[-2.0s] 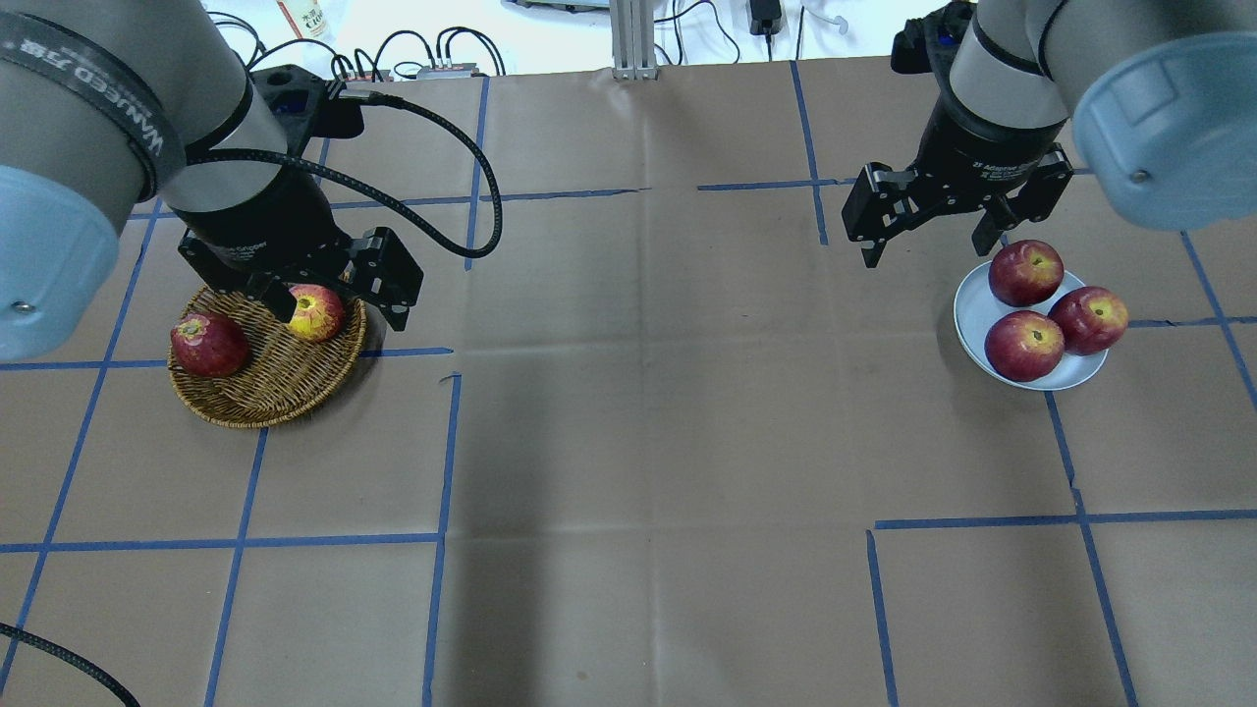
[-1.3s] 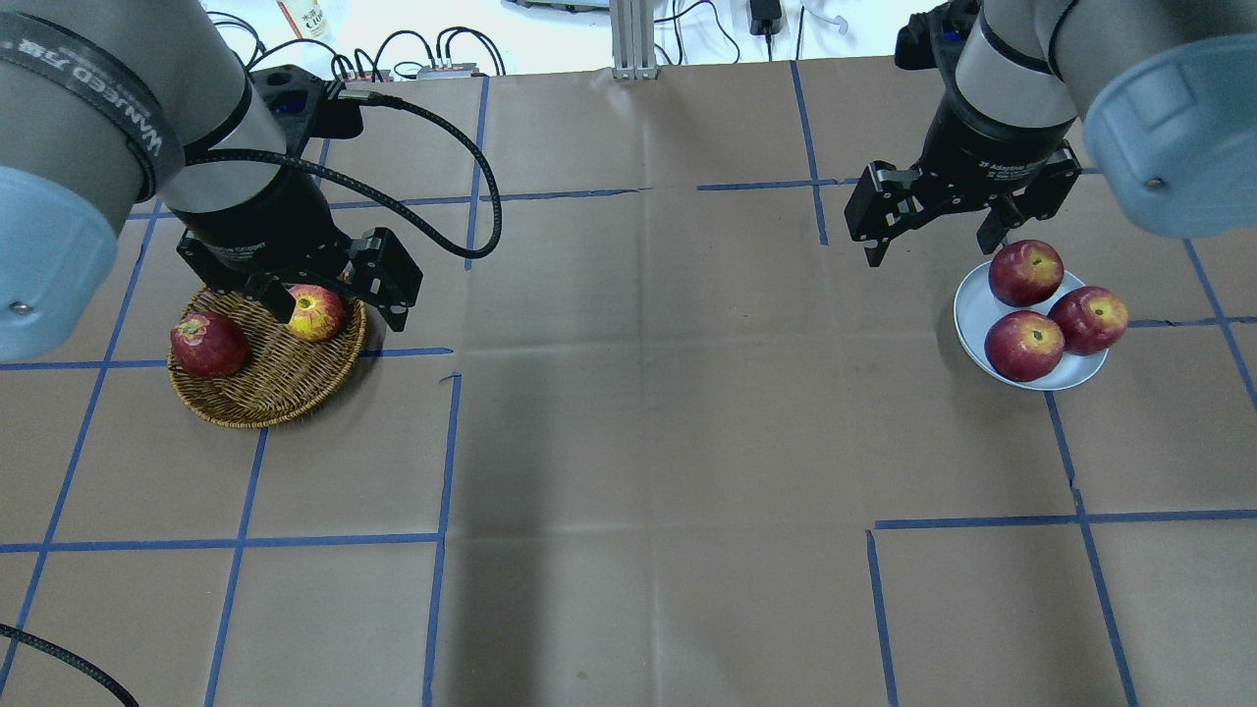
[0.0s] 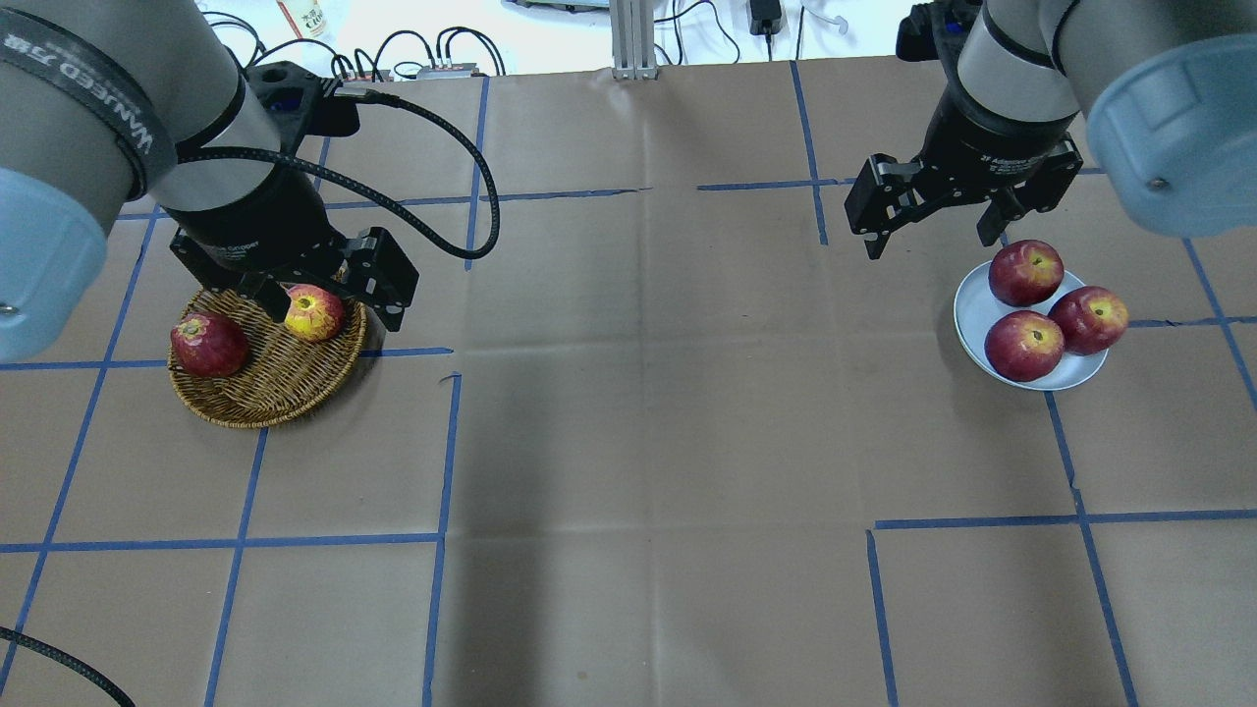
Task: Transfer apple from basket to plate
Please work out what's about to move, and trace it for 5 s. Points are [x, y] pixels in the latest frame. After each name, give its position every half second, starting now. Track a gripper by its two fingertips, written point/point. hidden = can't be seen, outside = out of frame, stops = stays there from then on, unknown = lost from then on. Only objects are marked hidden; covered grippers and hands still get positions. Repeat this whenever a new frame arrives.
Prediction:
red-yellow apple: [312, 310] [312, 310] [312, 310] [312, 310] [312, 310] [312, 310] [312, 310] [312, 310] [312, 308] [311, 301] [312, 279]
robot's left gripper: [290, 312]/[394, 320] [281, 297]/[386, 305] [232, 256]/[341, 257] [217, 254]/[325, 253] [242, 298]/[333, 306] [229, 285]/[301, 296] [250, 292]/[316, 302] [268, 309]/[331, 316] [284, 311]/[345, 316] [296, 316]/[344, 321] [301, 285]/[340, 289]

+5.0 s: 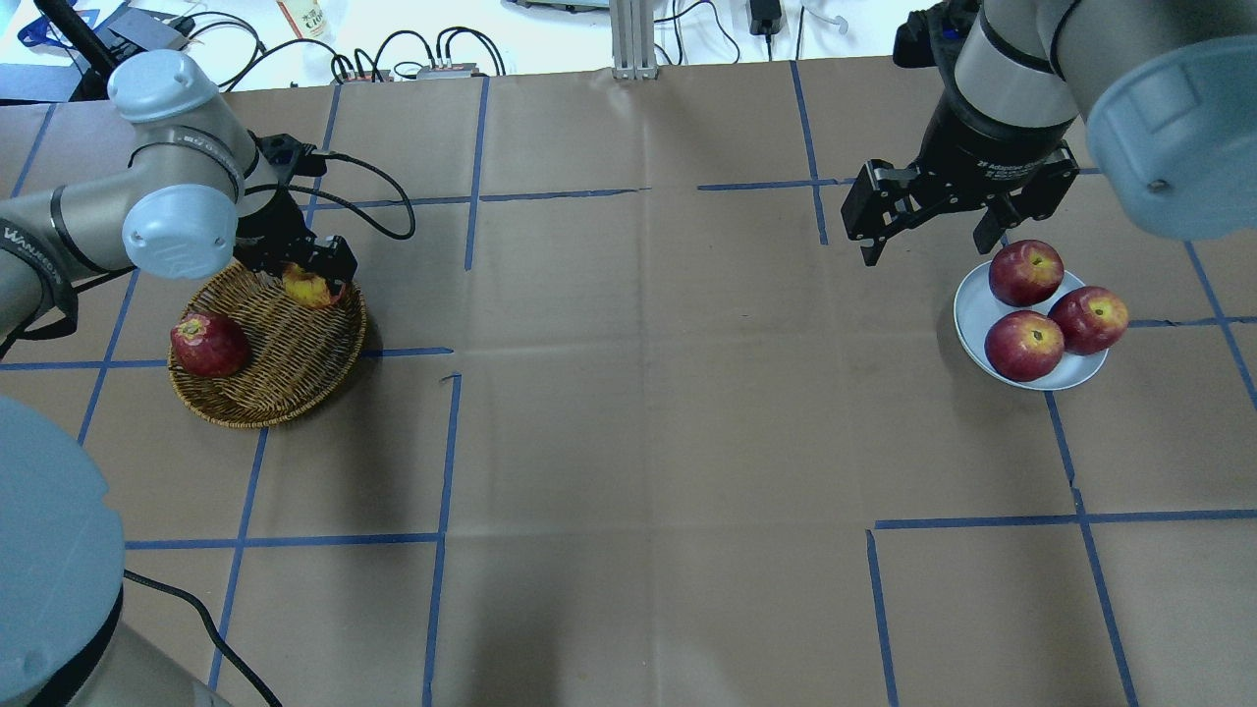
red-yellow apple: [312, 279] [435, 262] [593, 298] [622, 319] [636, 331] stops
robot's left gripper: [301, 285]/[340, 289] [421, 268]/[464, 267] [568, 300]/[609, 298] [608, 334]/[649, 333] [615, 337]/[655, 336] [604, 334]/[666, 333] [599, 322]/[667, 321] [562, 289]/[637, 289] [433, 270]/[517, 272] [307, 288]/[400, 295] [290, 333]/[382, 353]
robot's right gripper: [871, 256]/[974, 246] [871, 255]/[974, 245] [871, 256]/[974, 246] [871, 256]/[974, 246] [871, 256]/[974, 246] [871, 256]/[974, 246] [870, 257]/[973, 246] [869, 254]/[971, 243] [871, 243]/[974, 231] [827, 222]/[927, 212] [692, 210]/[780, 206]

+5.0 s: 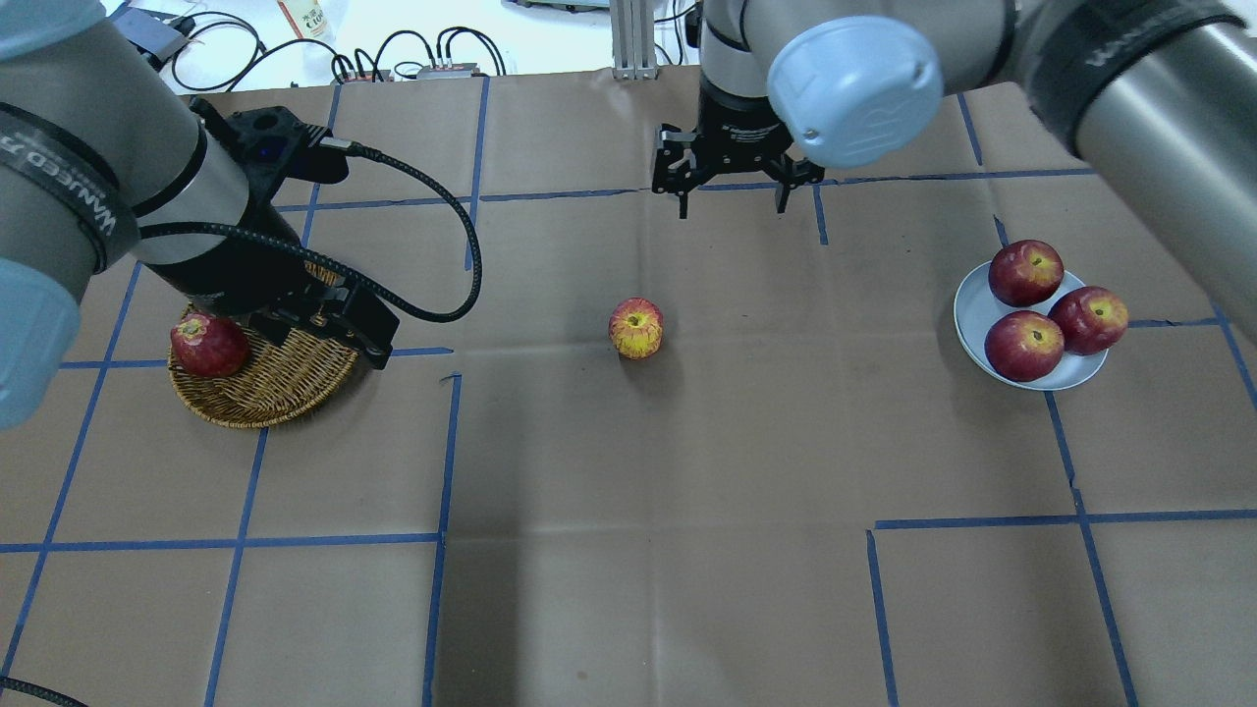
red-yellow apple: [636, 328] [636, 328] [636, 328] [636, 328] [636, 328] [638, 321] [691, 284] [870, 200] [1070, 206] [1088, 254] [1076, 283]
robot's left gripper: [290, 333]/[382, 353] [294, 334]/[387, 352] [275, 305]/[373, 318] [300, 246]/[396, 259] [338, 236]/[432, 255] [340, 243]/[434, 261] [338, 244]/[432, 263] [328, 246]/[422, 265] stops
robot's right gripper: [692, 210]/[780, 206] [625, 238]/[703, 233] [620, 273]/[690, 268] [607, 305]/[675, 301] [607, 327]/[673, 323] [616, 321]/[666, 318] [642, 263]/[686, 261] [829, 200]/[877, 192] [1035, 212]/[1078, 198] [1055, 276]/[1093, 262] [1047, 285]/[1086, 270]

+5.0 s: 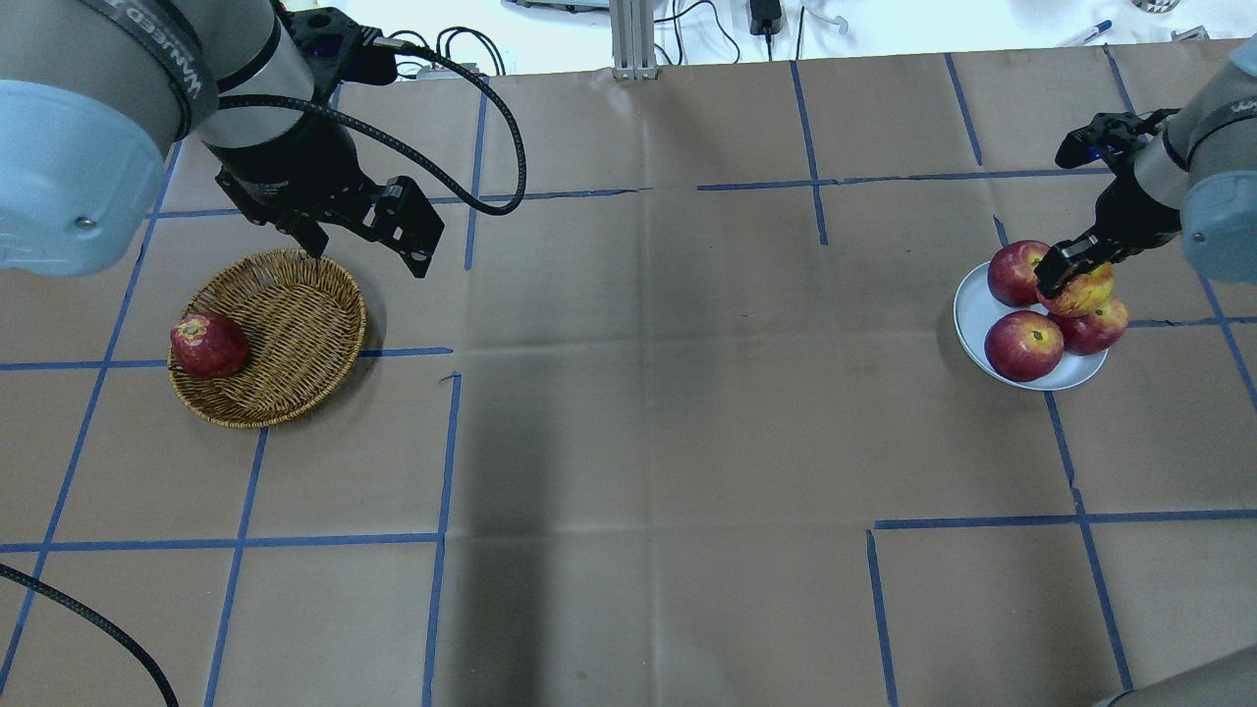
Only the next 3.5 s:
robot's right gripper: [1047, 285]/[1086, 270] [1044, 286]/[1089, 269] [1054, 265]/[1120, 238] [1055, 190]/[1131, 167] [960, 182]/[1057, 163] [891, 248]/[998, 234] [888, 274]/[995, 266] [888, 272]/[995, 264]

